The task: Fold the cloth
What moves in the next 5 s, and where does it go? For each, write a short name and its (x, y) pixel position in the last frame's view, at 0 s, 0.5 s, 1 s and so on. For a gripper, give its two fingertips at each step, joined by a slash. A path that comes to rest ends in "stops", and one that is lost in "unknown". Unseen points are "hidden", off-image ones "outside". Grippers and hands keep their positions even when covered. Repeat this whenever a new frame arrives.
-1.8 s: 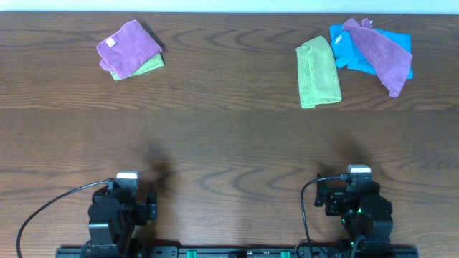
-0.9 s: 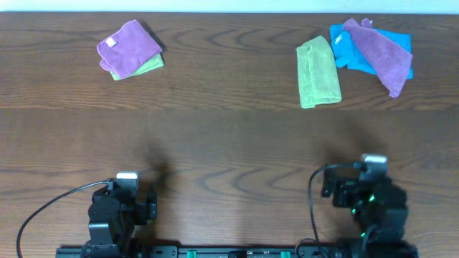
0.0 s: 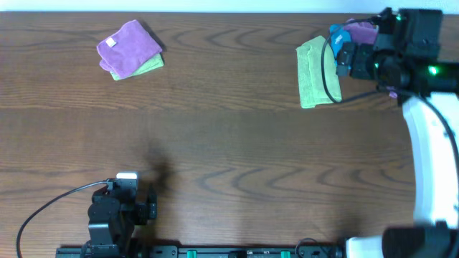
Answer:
green cloth: (318, 73) (318, 73) (318, 73) (318, 73) (319, 74) (308, 73) (245, 105) (214, 117) (225, 101) (234, 88) (234, 88)
robot's left gripper: (114, 185)/(150, 187) (114, 185)/(150, 187) (114, 185)/(150, 187) (114, 185)/(150, 187) (114, 185)/(150, 187) (114, 185)/(150, 187) (114, 185)/(150, 187) (114, 185)/(150, 187) (114, 185)/(150, 187) (113, 185)/(149, 187) (117, 175)/(153, 178)
robot's right gripper: (337, 54)/(377, 59) (318, 46)/(351, 47) (308, 63)/(337, 64) (305, 77)/(325, 78) (319, 78)/(319, 78) (315, 68)/(315, 68) (246, 99)/(246, 99) (203, 125)/(203, 125) (275, 72)/(300, 63) (266, 78)/(289, 69) (277, 84)/(296, 81)

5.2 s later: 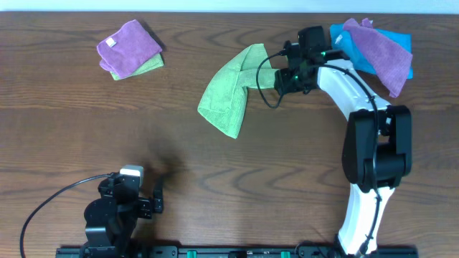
green cloth: (234, 88) (234, 88) (234, 89) (240, 94) (252, 118) (270, 127) (283, 140) (284, 144) stops
robot's left gripper: (125, 171)/(161, 176) (136, 172)/(169, 178) (136, 170)/(170, 175) (139, 167)/(169, 163) (156, 155)/(177, 139) (169, 156)/(182, 133) (170, 152)/(182, 129) (173, 155)/(185, 131) (176, 149)/(189, 129) (175, 147)/(191, 132) (174, 147)/(191, 132)
robot's right gripper: (275, 86)/(293, 83) (273, 81)/(289, 76) (278, 84)/(279, 84) (284, 107)/(284, 107) (298, 134)/(298, 134) (309, 133)/(309, 133) (321, 131)/(346, 134) (281, 112)/(301, 106) (251, 131)/(265, 121) (251, 136)/(263, 126) (253, 136)/(261, 129)

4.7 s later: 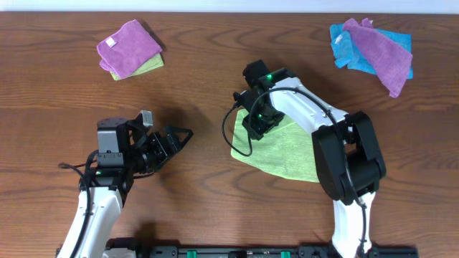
green cloth: (284, 145) (283, 144) (282, 143) (267, 132) (266, 119) (263, 113) stops
robot's left gripper: (174, 147)/(191, 132) (174, 147)/(191, 132) (172, 147)/(189, 131) (170, 146)/(188, 131) (170, 146)/(188, 131) (168, 144)/(186, 128) (171, 107)/(190, 91) (194, 94)/(215, 84) (199, 94)/(219, 88) (209, 90)/(230, 86) (213, 92)/(232, 89)
robot's right gripper: (252, 138)/(263, 128) (256, 135)/(258, 133) (253, 128)/(253, 128) (239, 107)/(239, 107) (251, 82)/(254, 80) (263, 95)/(279, 81) (253, 100)/(274, 93) (258, 118)/(277, 116) (283, 140)/(300, 140) (285, 159)/(302, 159) (286, 162)/(302, 163)

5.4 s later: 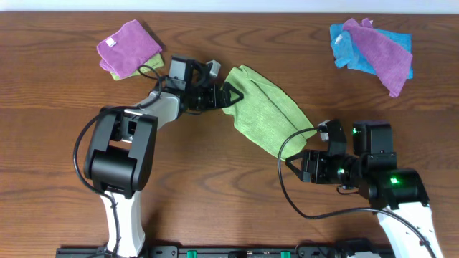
green cloth: (268, 113) (265, 113) (261, 114) (260, 117) (258, 120) (259, 121) (259, 122) (257, 123) (254, 122) (247, 118) (248, 89)
robot's left gripper: (224, 100)/(243, 97) (231, 107)/(239, 105) (214, 103)/(215, 103) (208, 120)/(209, 119) (208, 126)/(208, 126) (215, 132)/(215, 132) (217, 134)/(217, 134) (216, 135)/(217, 134) (199, 120)/(200, 119) (196, 126)/(196, 126) (196, 70)/(196, 70)
robot's right gripper: (287, 161)/(304, 162) (290, 165)/(308, 167) (289, 170)/(308, 173) (284, 177)/(299, 184) (288, 172)/(300, 180) (292, 162)/(302, 170) (290, 153)/(297, 158) (286, 163)/(286, 163) (280, 149)/(280, 149) (284, 123)/(284, 123) (289, 83)/(289, 83)

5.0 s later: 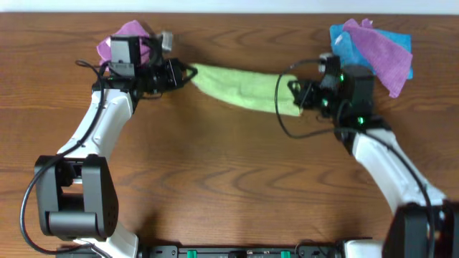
green cloth: (248, 89) (245, 58) (244, 41) (247, 72) (245, 91) (245, 115) (249, 122) (250, 112) (250, 101) (250, 97) (250, 93)
robot's left gripper: (196, 70)/(196, 70) (198, 46)/(198, 45) (199, 22)/(200, 22) (201, 74)/(202, 73) (196, 111)/(196, 111) (205, 148)/(206, 148) (212, 151)/(213, 151) (218, 125)/(219, 125) (211, 97)/(211, 97) (211, 87)/(211, 87) (211, 76)/(211, 76)
robot's right gripper: (289, 83)/(289, 83) (287, 39)/(287, 39) (293, 31)/(293, 31) (291, 71)/(291, 71) (290, 101)/(290, 101) (289, 139)/(289, 139) (292, 144)/(292, 144) (295, 126)/(295, 126) (298, 112)/(298, 112) (301, 98)/(301, 98) (298, 90)/(298, 90)

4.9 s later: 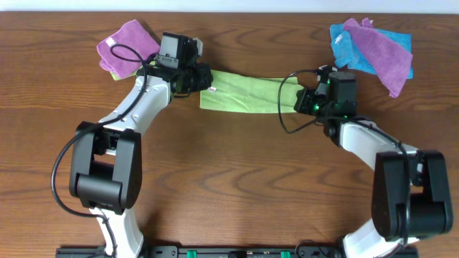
robot's left gripper: (211, 78)/(212, 78) (210, 77)/(211, 77) (210, 80)/(210, 80) (202, 84)/(215, 81) (185, 81)/(205, 75) (207, 63)/(208, 63) (222, 80)/(223, 79) (219, 87)/(219, 87) (220, 89)/(221, 89) (220, 91)/(220, 91) (221, 93)/(222, 93)
robot's right gripper: (299, 93)/(299, 93) (299, 84)/(299, 84) (297, 83)/(300, 83) (294, 84)/(304, 86) (295, 85)/(308, 88) (293, 89)/(308, 98) (296, 105)/(310, 117) (295, 108)/(307, 119) (288, 96)/(299, 107) (291, 95)/(293, 97) (292, 92)/(292, 92)

